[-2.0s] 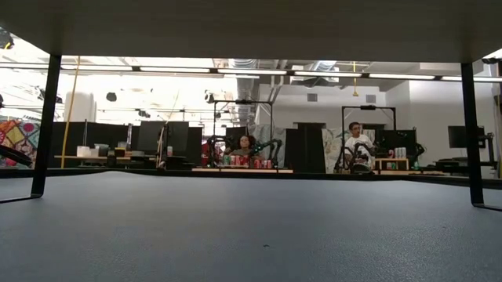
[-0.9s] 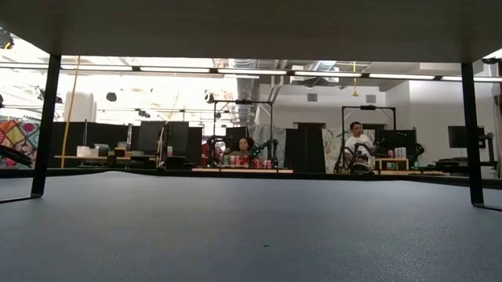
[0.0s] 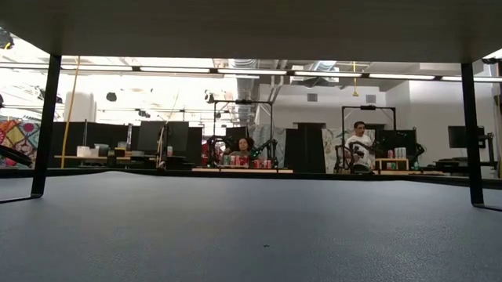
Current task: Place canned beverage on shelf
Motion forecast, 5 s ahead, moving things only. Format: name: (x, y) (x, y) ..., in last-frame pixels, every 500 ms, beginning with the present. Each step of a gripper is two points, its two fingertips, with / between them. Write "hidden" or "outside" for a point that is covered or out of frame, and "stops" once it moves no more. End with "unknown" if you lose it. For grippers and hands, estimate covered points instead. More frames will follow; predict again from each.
left gripper: outside outside outside outside (128, 31)/(107, 5) (140, 68)/(118, 38) (137, 80)/(115, 49) (134, 92)/(112, 60) stops
right gripper: outside outside outside outside outside (395, 69)/(410, 42) (390, 79)/(406, 52) (386, 90)/(401, 63) stops

